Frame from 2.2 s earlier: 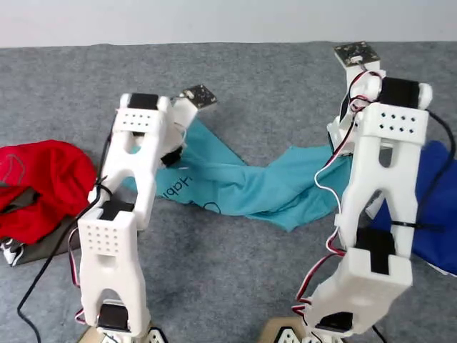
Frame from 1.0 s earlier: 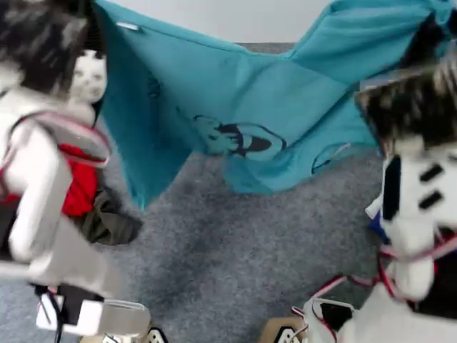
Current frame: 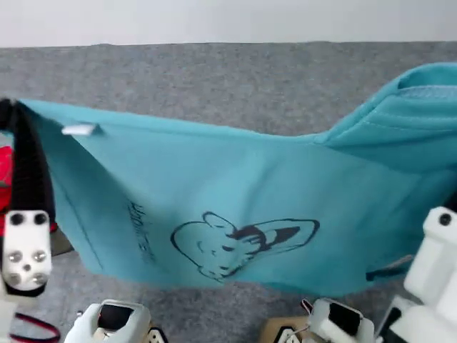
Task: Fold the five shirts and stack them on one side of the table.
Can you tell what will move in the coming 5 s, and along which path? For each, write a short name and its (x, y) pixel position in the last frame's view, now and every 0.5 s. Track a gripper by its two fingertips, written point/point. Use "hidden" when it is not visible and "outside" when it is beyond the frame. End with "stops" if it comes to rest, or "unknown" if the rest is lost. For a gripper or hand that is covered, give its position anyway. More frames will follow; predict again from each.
teal printed T-shirt: (246, 197) (268, 184) (314, 193) (311, 200) (313, 209) (314, 216) stops
left gripper: (6, 101)/(16, 104) (69, 108)/(76, 111) (114, 84)/(121, 87) (149, 104)/(156, 108) (211, 121)/(222, 129) (262, 136)/(276, 148) (267, 150)/(281, 161) (273, 163)/(286, 175) (258, 167)/(271, 179) (246, 165)/(259, 177) (258, 171)/(269, 182)
right gripper: (456, 182)/(456, 171) (454, 120)/(456, 114) (404, 63)/(416, 57) (377, 80)/(386, 76) (409, 125)/(417, 123) (434, 162)/(442, 161) (435, 164)/(442, 163) (435, 167)/(443, 166) (432, 168)/(439, 166) (427, 167)/(434, 165) (426, 167)/(433, 165)

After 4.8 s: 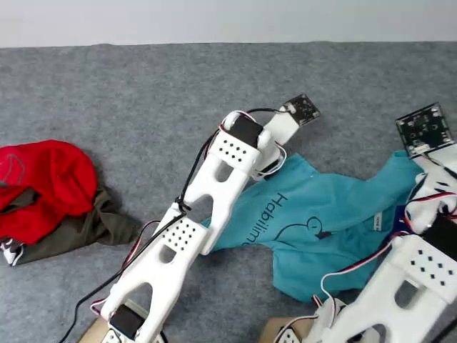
teal printed T-shirt: (313, 219) (313, 219) (307, 213) (297, 219) (293, 221) (293, 220) (293, 219) (293, 218) (297, 196) (305, 159) (303, 123)
left gripper: (253, 164)/(268, 177) (265, 182)/(272, 188) (236, 171)/(242, 177) (221, 185)/(226, 189) (217, 183)/(225, 188) (221, 170)/(232, 178) (225, 161)/(238, 170) (227, 166)/(235, 172) (215, 130)/(222, 134) (195, 66)/(203, 71) (154, 10)/(167, 19)
right gripper: (426, 167)/(433, 165) (426, 167)/(433, 165) (423, 160)/(431, 158) (383, 165)/(390, 162) (367, 167)/(374, 163) (367, 167)/(374, 163) (366, 166)/(373, 163) (366, 166)/(373, 163) (388, 141)/(394, 137) (423, 98)/(429, 93) (453, 68)/(456, 61)

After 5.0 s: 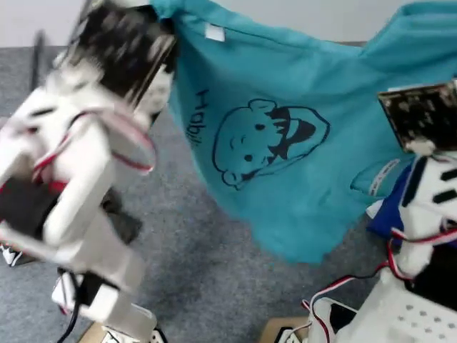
teal printed T-shirt: (303, 123) (264, 139) (271, 187) (259, 181) (256, 175) (255, 156) (253, 150) (253, 176) (252, 189) (251, 199) (249, 201)
left gripper: (154, 10)/(167, 19) (71, 47)/(90, 54) (90, 100)/(106, 106) (128, 87)/(138, 92) (154, 78)/(161, 82) (158, 56)/(164, 59) (152, 63)/(159, 67) (145, 122)/(151, 126) (147, 153)/(153, 156) (146, 177)/(153, 179) (142, 181)/(149, 183)
right gripper: (453, 68)/(456, 61) (456, 129)/(456, 118) (453, 139)/(456, 132) (394, 102)/(402, 96) (364, 75)/(374, 69) (361, 42)/(370, 36) (357, 37)/(366, 32) (345, 106)/(352, 102) (340, 158)/(347, 154) (332, 201)/(339, 197) (325, 220)/(331, 217)

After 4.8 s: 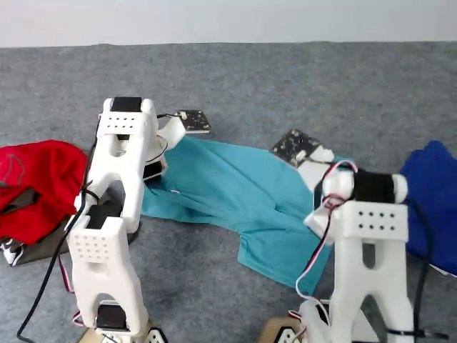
left gripper: (144, 184)/(151, 186) (139, 177)/(145, 179) (140, 174)/(146, 176) (144, 182)/(154, 186) (133, 190)/(148, 197) (124, 189)/(139, 195) (130, 173)/(146, 179) (165, 177)/(177, 186) (245, 220)/(248, 238) (265, 252)/(266, 271) (264, 264)/(265, 283)
right gripper: (325, 219)/(331, 216) (325, 222)/(331, 218) (323, 222)/(331, 217) (328, 217)/(338, 211) (342, 214)/(355, 207) (346, 214)/(361, 209) (349, 214)/(363, 209) (365, 207)/(380, 203) (395, 193)/(411, 189) (403, 194)/(419, 190) (403, 195)/(420, 191)

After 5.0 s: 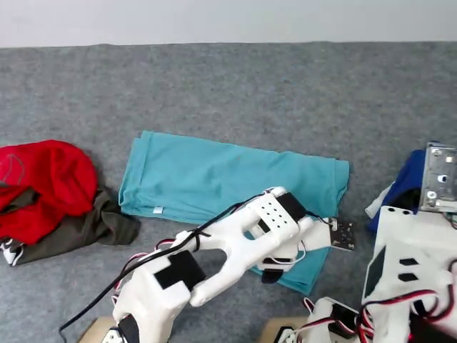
teal printed T-shirt: (243, 200) (243, 199) (237, 190) (232, 182) stops
left gripper: (264, 264)/(265, 283) (268, 264)/(269, 270) (270, 225)/(272, 232) (270, 192)/(272, 199) (260, 181)/(265, 188) (243, 166)/(253, 180) (195, 165)/(208, 175) (147, 165)/(164, 170) (122, 167)/(140, 170) (129, 173)/(146, 176) (137, 174)/(148, 177)

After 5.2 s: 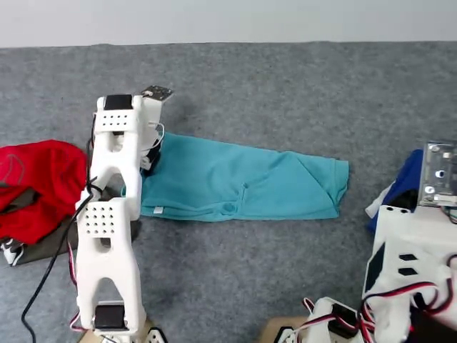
teal printed T-shirt: (231, 180) (250, 181) (275, 182) (283, 183) (284, 187) (283, 191) (283, 191) (283, 191) (284, 192) (286, 195) (286, 196)
left gripper: (141, 174)/(148, 176) (194, 163)/(200, 166) (257, 169)/(263, 173) (293, 173)/(298, 178) (292, 159)/(301, 168) (281, 141)/(296, 154) (149, 89)/(169, 94) (66, 133)/(82, 133) (0, 168)/(13, 164) stops
right gripper: (403, 195)/(420, 191) (403, 195)/(420, 191) (403, 195)/(420, 191) (403, 195)/(420, 191) (402, 196)/(419, 192) (401, 197)/(418, 194) (364, 203)/(381, 205) (313, 197)/(330, 196) (278, 201)/(296, 198) (307, 228)/(326, 222) (311, 226)/(323, 224)

